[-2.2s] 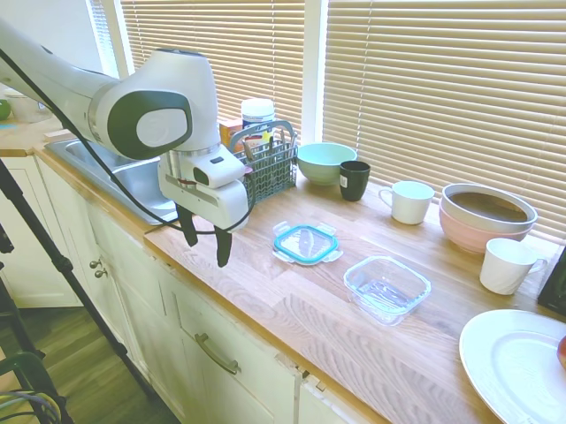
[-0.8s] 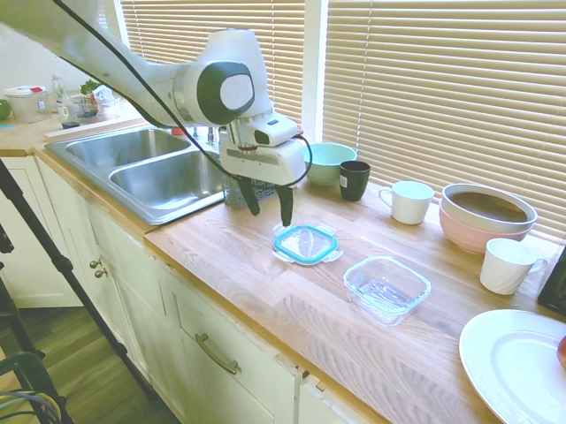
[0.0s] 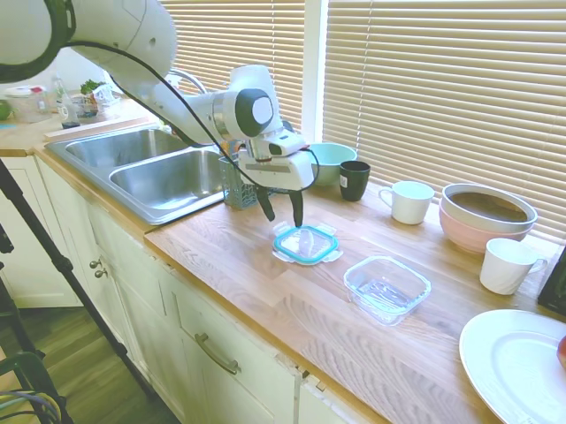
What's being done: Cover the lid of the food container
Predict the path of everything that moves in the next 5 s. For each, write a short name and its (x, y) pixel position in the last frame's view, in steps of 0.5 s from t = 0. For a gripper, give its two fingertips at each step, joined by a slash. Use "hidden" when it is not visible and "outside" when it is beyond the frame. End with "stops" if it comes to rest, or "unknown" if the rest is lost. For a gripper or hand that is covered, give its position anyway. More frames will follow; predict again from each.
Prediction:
clear lid with teal rim: (306, 244) (306, 244) (306, 244) (306, 244) (307, 245) (309, 247) (310, 248) (311, 249) (314, 246) (312, 238) (305, 227)
gripper: (297, 219)/(273, 214) (302, 222)/(279, 218) (301, 229)/(278, 225) (302, 231)/(280, 227) (301, 234)/(279, 229) (295, 234)/(281, 231) (290, 233)/(286, 233) (289, 233)/(289, 233) (294, 230)/(294, 230) (291, 211)/(291, 211) (293, 192)/(293, 192)

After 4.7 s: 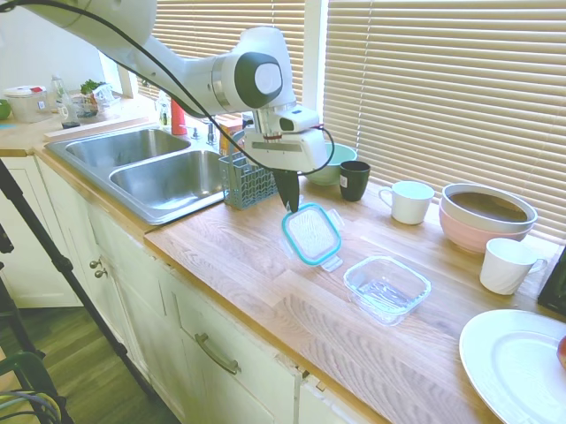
clear lid with teal rim: (311, 234) (303, 224) (308, 230) (329, 234) (347, 238) (356, 238) (361, 239) (368, 246) (372, 254) (373, 261) (378, 269)
gripper: (294, 203)/(294, 203) (295, 191)/(295, 191) (305, 198)/(305, 198) (326, 201)/(326, 201) (346, 203)/(346, 203) (359, 205)/(359, 205) (366, 205)/(366, 205) (379, 220)/(379, 220) (396, 234)/(396, 234) (404, 248)/(404, 248) (411, 280)/(411, 280)

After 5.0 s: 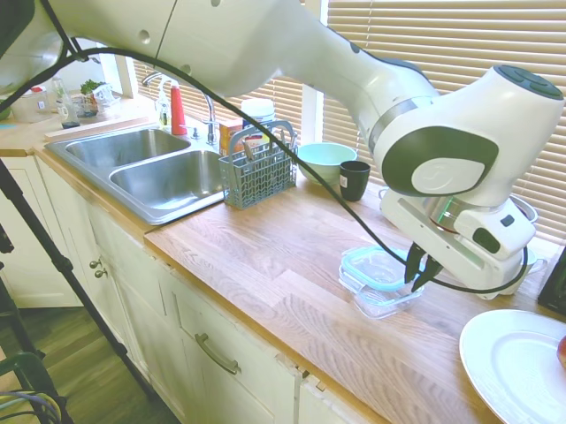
clear lid with teal rim: (378, 269) (381, 264) (388, 271) (384, 271) (374, 269) (366, 271) (360, 274) (362, 276) (370, 278) stops
clear glass food container: (380, 285) (380, 284) (382, 288) (378, 288) (372, 286) stops
gripper: (411, 280)/(411, 280) (409, 286)/(409, 286) (415, 295)/(415, 295) (412, 287)/(412, 287) (402, 288)/(402, 288) (392, 283)/(392, 283) (383, 289)/(383, 289) (385, 299)/(385, 299) (394, 297)/(394, 297) (389, 303)/(389, 303) (387, 305)/(387, 305)

